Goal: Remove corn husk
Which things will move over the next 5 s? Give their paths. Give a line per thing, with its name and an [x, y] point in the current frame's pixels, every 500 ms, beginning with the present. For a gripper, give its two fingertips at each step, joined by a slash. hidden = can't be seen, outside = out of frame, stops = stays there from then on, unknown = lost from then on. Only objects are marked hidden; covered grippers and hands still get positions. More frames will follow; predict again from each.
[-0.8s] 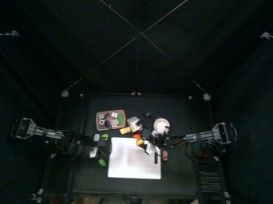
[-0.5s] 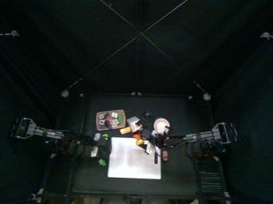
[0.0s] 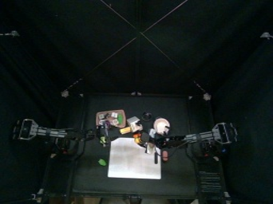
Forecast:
left gripper: [119, 137]/[116, 127] [123, 140]/[122, 130] [128, 143]/[127, 133] [133, 144]/[132, 136] [135, 143]/[136, 137] [136, 142]/[137, 138] [136, 140]/[137, 137] [136, 137]/[137, 133] [135, 137]/[135, 131] [135, 137]/[133, 130] [135, 137]/[133, 130]

